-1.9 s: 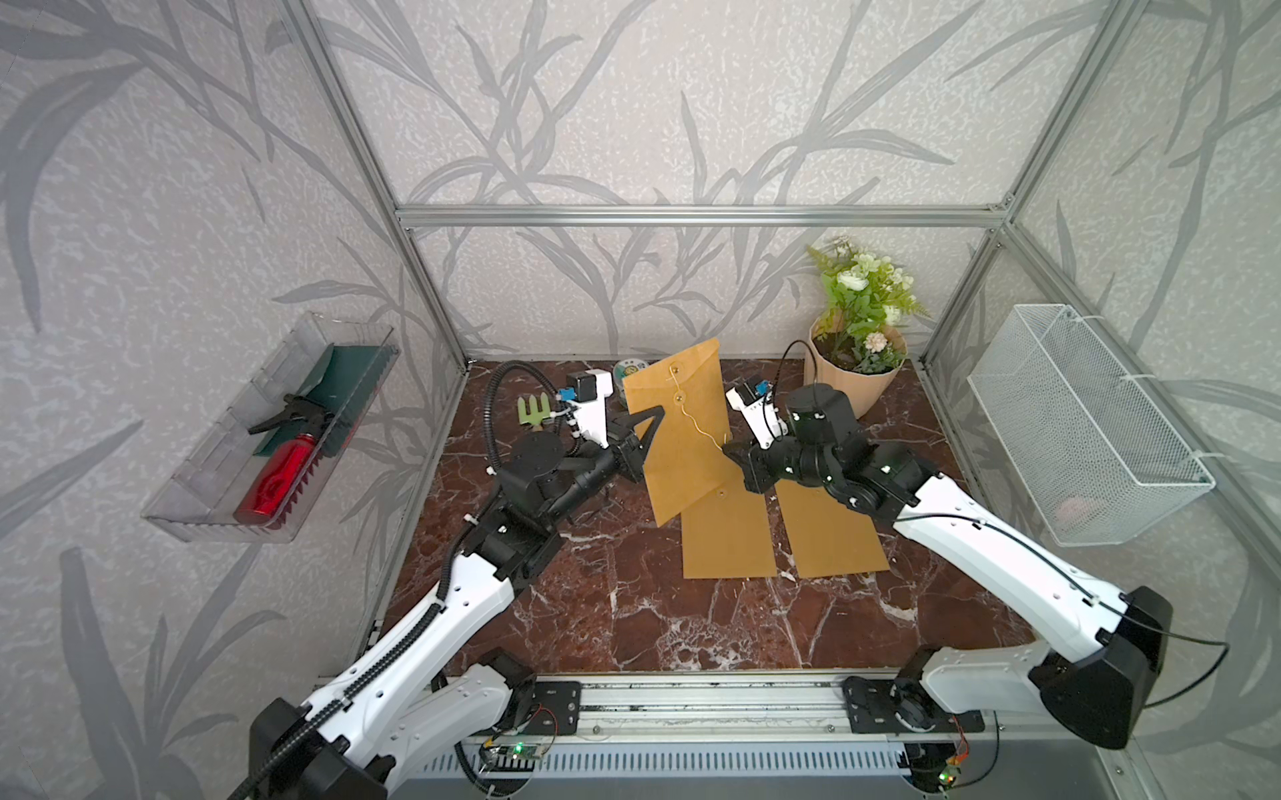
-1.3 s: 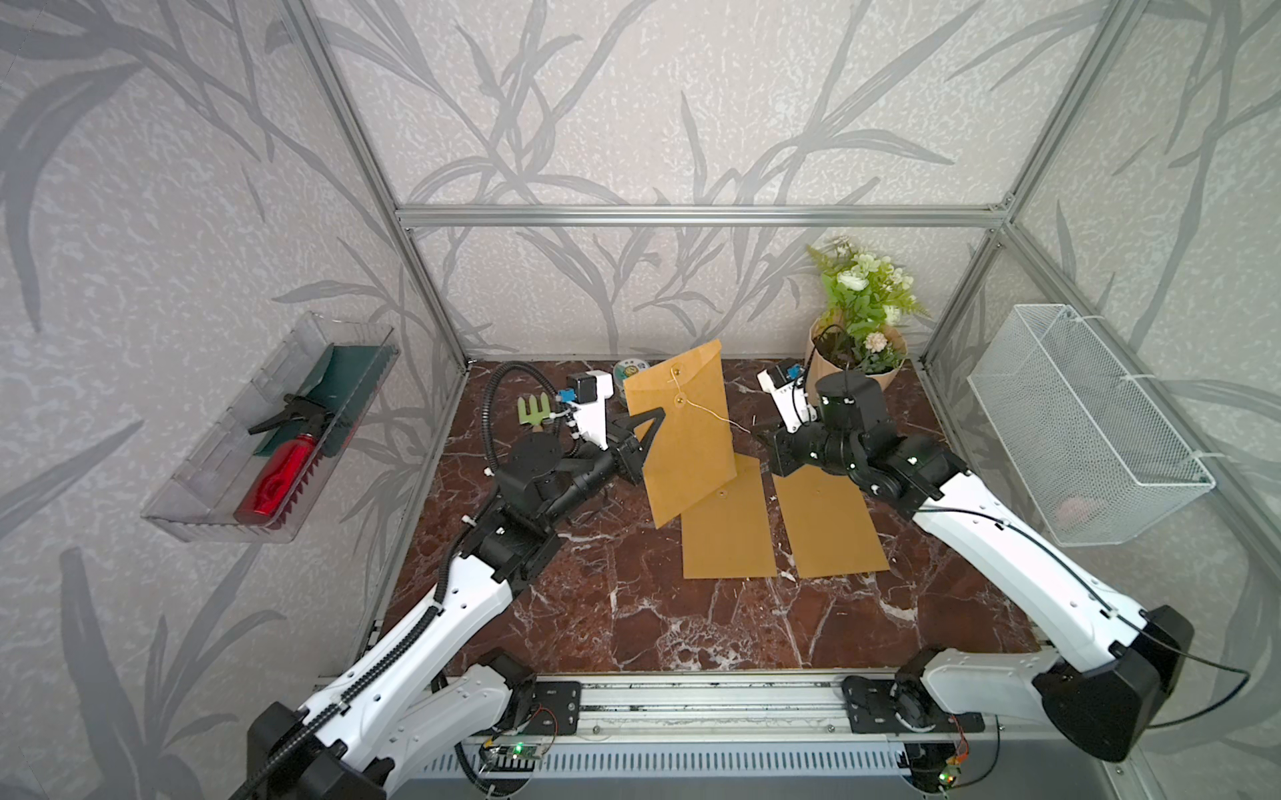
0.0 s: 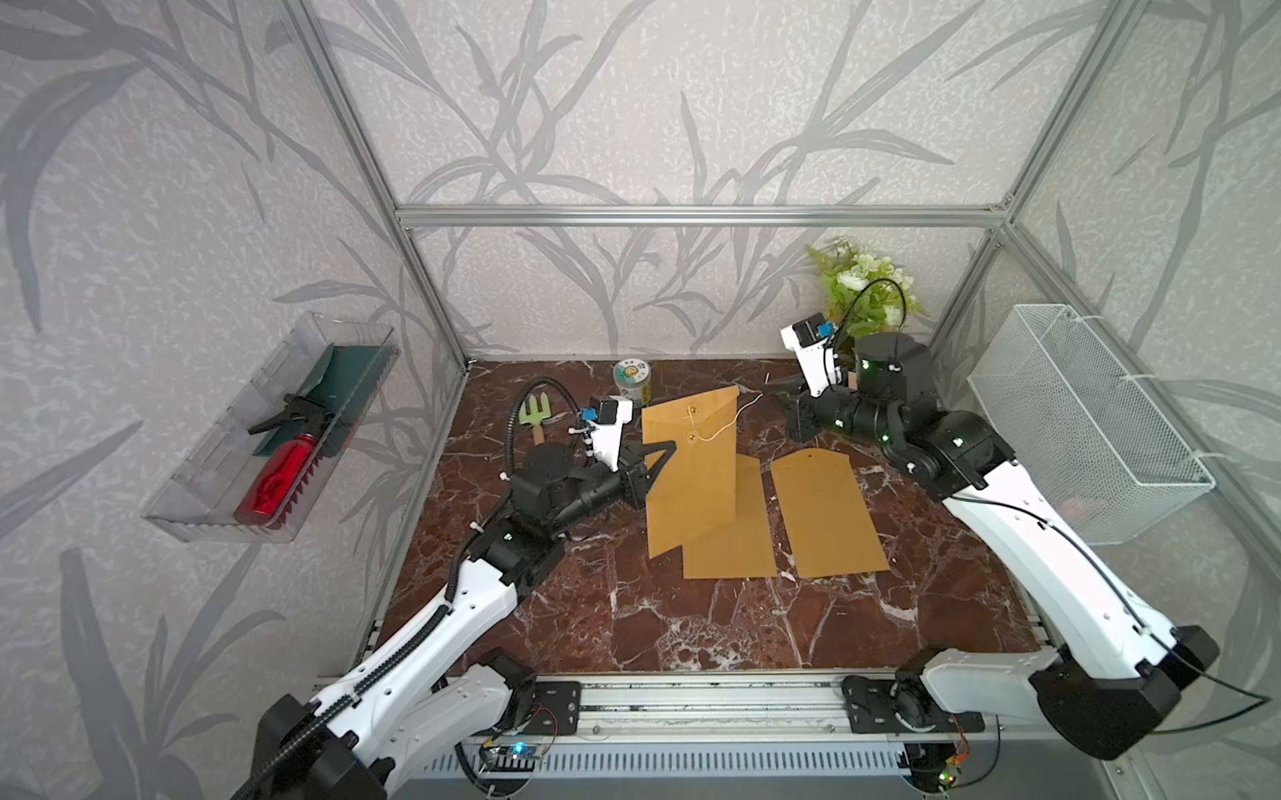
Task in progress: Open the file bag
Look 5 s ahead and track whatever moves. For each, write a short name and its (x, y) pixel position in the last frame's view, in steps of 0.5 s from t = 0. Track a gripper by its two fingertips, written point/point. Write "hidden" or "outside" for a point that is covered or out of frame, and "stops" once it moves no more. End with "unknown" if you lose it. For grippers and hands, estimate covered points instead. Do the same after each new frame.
brown paper file bag: (691, 466) (696, 472) (700, 474) (701, 475) (701, 469) (701, 456) (698, 445) (692, 436) (686, 427) (680, 415) (675, 399)
robot's left gripper: (674, 445)/(674, 445) (680, 451)/(680, 451) (683, 451)/(684, 451) (683, 450)/(684, 450) (683, 442)/(683, 442) (679, 428)/(680, 428) (674, 417)/(675, 417) (669, 413)/(669, 414) (663, 409)/(663, 410) (657, 404)/(658, 404) (648, 387)/(648, 387)
robot's right gripper: (764, 388)/(766, 387) (743, 376)/(744, 375) (692, 372)/(694, 371) (658, 378)/(660, 377) (640, 382)/(641, 381) (630, 386)/(631, 384) (610, 399)/(611, 398) (628, 417)/(629, 416) (663, 438)/(664, 436) (666, 458)/(667, 457) (667, 467)/(668, 466)

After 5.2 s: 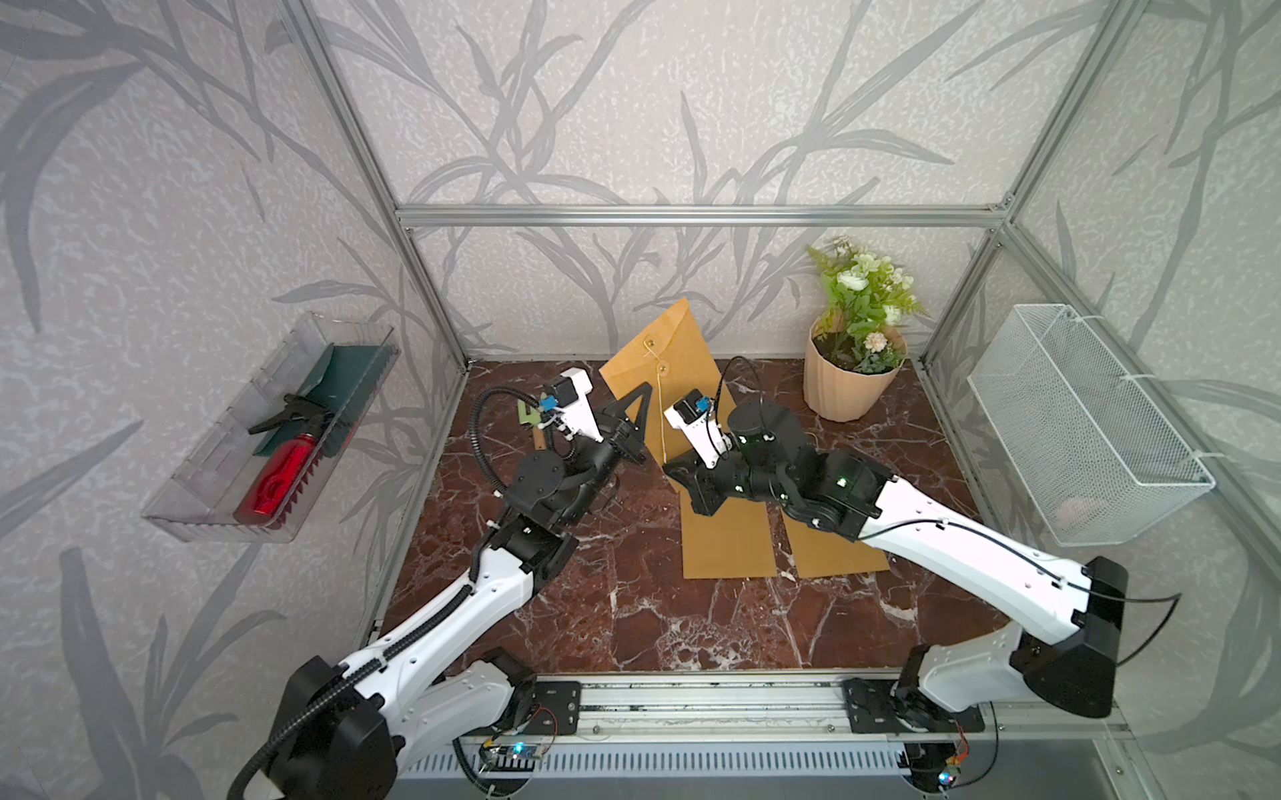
brown paper file bag: (673, 392) (667, 387) (663, 392) (663, 396) (663, 400) (670, 413) (683, 442) (686, 452) (691, 459) (701, 454) (710, 451)
robot's left gripper: (645, 385)/(646, 385) (642, 383)/(642, 383) (639, 384)/(640, 384) (636, 388)/(637, 389) (636, 392)/(636, 392) (644, 399)/(644, 399) (662, 426)/(663, 426) (669, 440)/(670, 440) (671, 441)/(672, 442) (684, 428)/(684, 429) (692, 434)/(692, 434)
robot's right gripper: (665, 468)/(667, 467) (679, 464)/(680, 463) (713, 443)/(715, 442) (733, 433)/(734, 432) (754, 425)/(755, 424) (772, 414)/(773, 413) (780, 400)/(781, 400) (788, 397)/(790, 397) (784, 400)/(795, 395) (773, 416)/(807, 399) (767, 433)/(805, 413)

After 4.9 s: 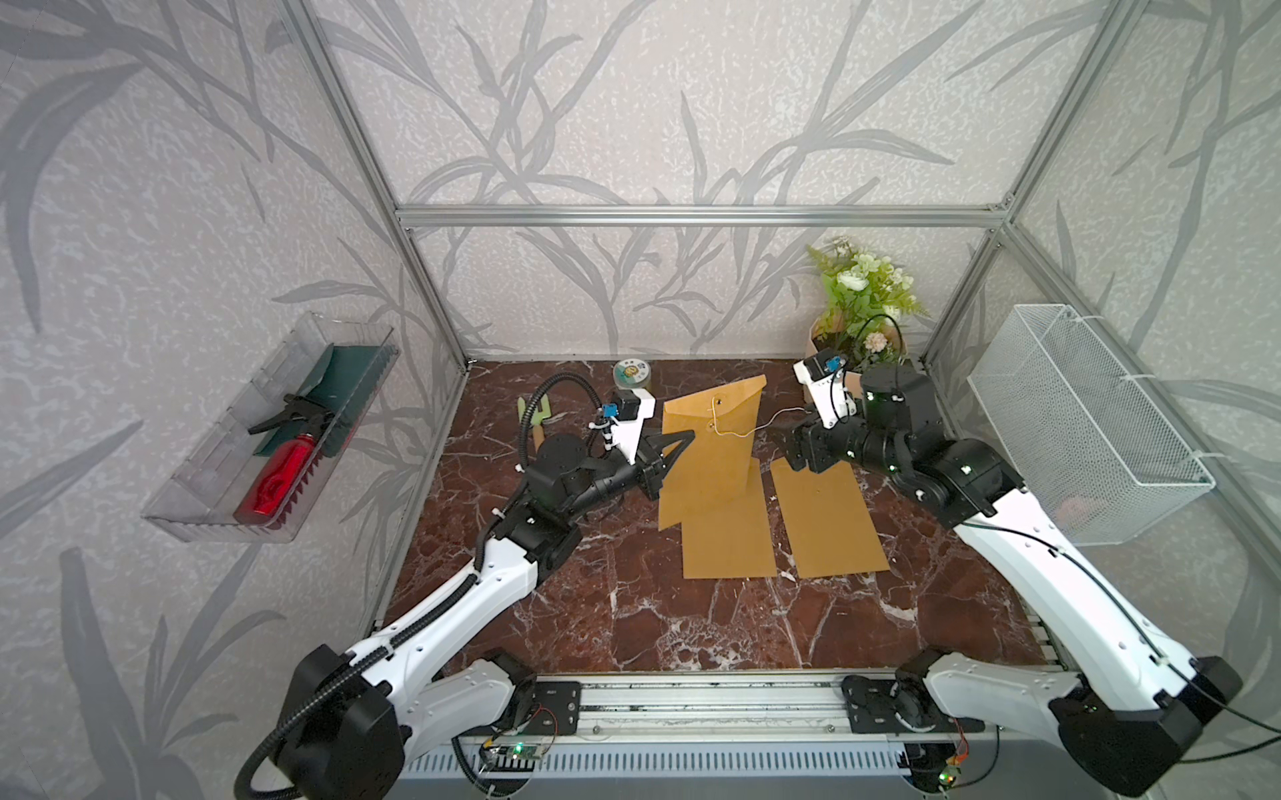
brown paper file bag: (709, 450) (715, 455) (717, 452) (717, 460) (717, 471) (719, 480) (720, 478) (721, 476) (721, 476) (719, 479) (711, 482)
robot's left gripper: (691, 433)/(691, 433) (696, 438)/(697, 439) (697, 436)/(697, 437) (698, 448)/(698, 448) (702, 458)/(702, 458) (702, 464)/(702, 464) (698, 466)/(698, 467) (699, 465)/(699, 466) (698, 463)/(698, 464) (691, 458)/(696, 465) (680, 449)/(694, 466)
robot's right gripper: (769, 430)/(806, 409) (765, 431)/(802, 412) (755, 421)/(788, 405) (748, 417)/(780, 401) (745, 412)/(776, 396) (743, 416)/(766, 401) (749, 414)/(760, 406) stops

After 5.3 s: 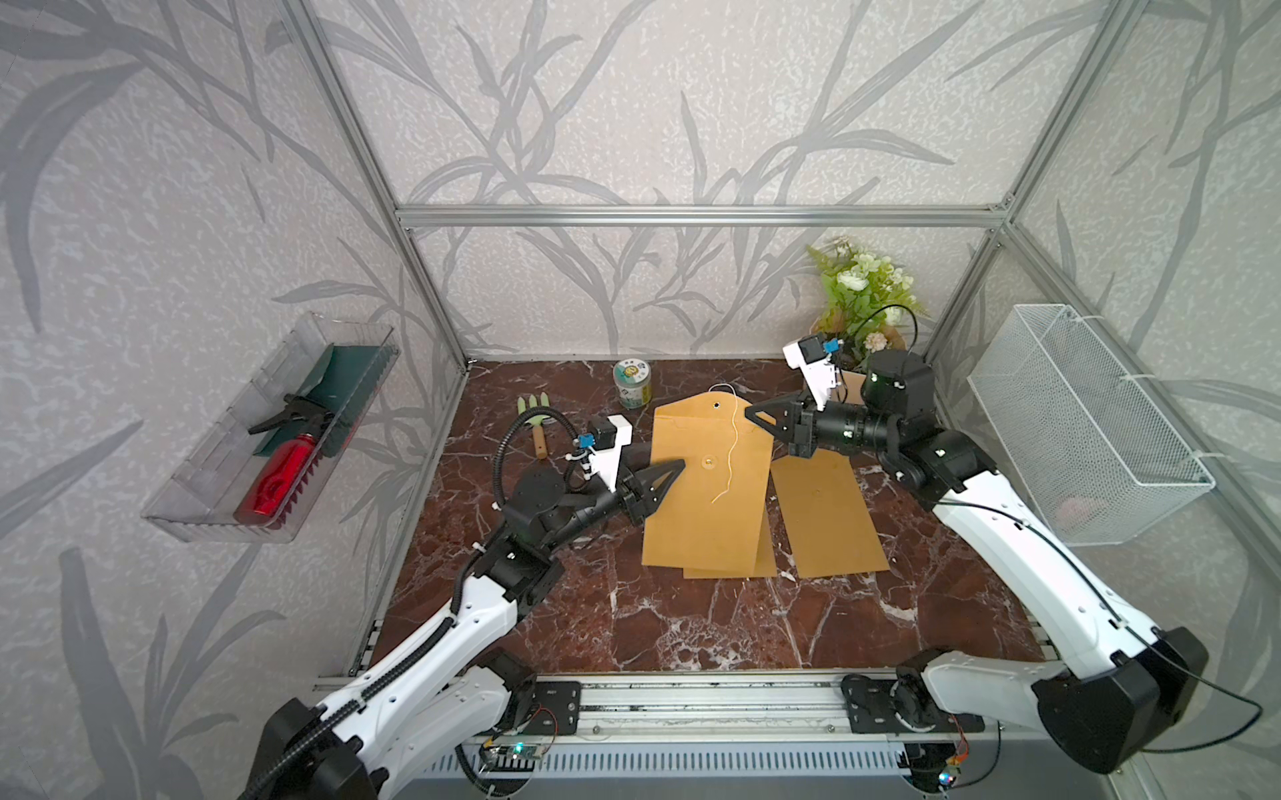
brown paper file bag: (707, 484) (689, 493) (672, 502) (647, 514) (628, 510) (621, 520) stops
robot's left gripper: (666, 446)/(683, 464) (600, 443)/(626, 451) (584, 448)/(611, 454) (589, 449)/(616, 456) (591, 449)/(617, 456) (582, 450)/(612, 457) (500, 475)/(556, 463) stops
robot's right gripper: (747, 411)/(748, 410) (733, 410)/(734, 409) (700, 428)/(701, 428) (673, 446)/(674, 446) (660, 443)/(661, 443) (651, 444)/(669, 441) (716, 431)/(753, 418) (820, 480)/(874, 469) (830, 479)/(883, 475) (826, 475)/(876, 471) (828, 462)/(878, 460)

